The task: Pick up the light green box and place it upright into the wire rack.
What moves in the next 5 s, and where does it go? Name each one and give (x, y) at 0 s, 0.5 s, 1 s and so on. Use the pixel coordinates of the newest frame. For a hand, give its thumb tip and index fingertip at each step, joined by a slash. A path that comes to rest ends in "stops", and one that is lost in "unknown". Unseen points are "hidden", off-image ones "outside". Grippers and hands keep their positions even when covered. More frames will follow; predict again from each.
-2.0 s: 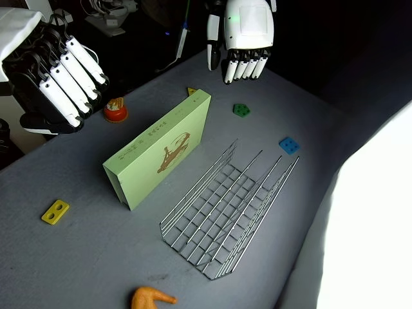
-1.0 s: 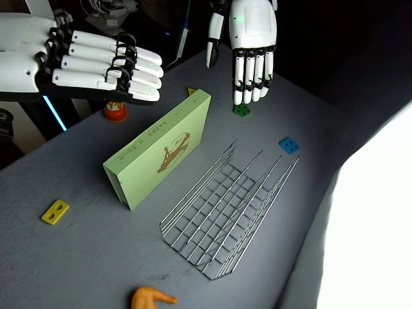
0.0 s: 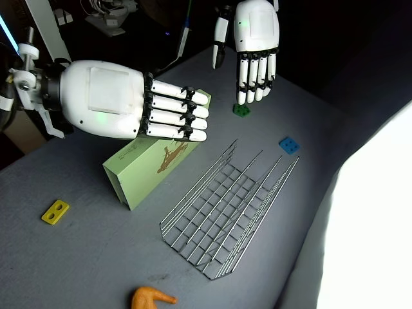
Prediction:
light green box: (160, 147) (160, 147) (160, 147) (159, 146) (153, 142) (151, 136) (159, 125) (176, 128) (198, 136) (208, 147) (211, 144)
left robot hand: (143, 107)/(208, 100) (148, 119)/(210, 113) (151, 125)/(211, 119) (153, 127)/(207, 122) (154, 123)/(192, 123) (156, 116)/(183, 118) (169, 99)/(198, 99) (189, 98)/(218, 99) (211, 106)/(241, 108) (221, 121)/(253, 120) (224, 120)/(255, 120)

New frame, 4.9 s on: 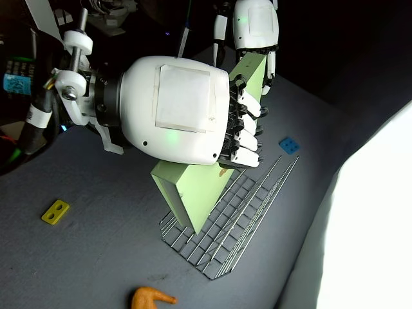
light green box: (210, 145) (212, 138) (211, 142) (209, 147) (207, 156) (204, 171) (208, 176) (208, 180) (212, 184) (216, 187) (216, 187)
left robot hand: (224, 121)/(255, 121) (225, 114)/(257, 115) (224, 118)/(256, 119) (222, 125)/(253, 127) (219, 136)/(250, 138) (215, 153)/(245, 157) (219, 160)/(247, 164) (218, 164)/(247, 169) (217, 164)/(251, 171) (215, 160)/(264, 170) (212, 149)/(270, 167)

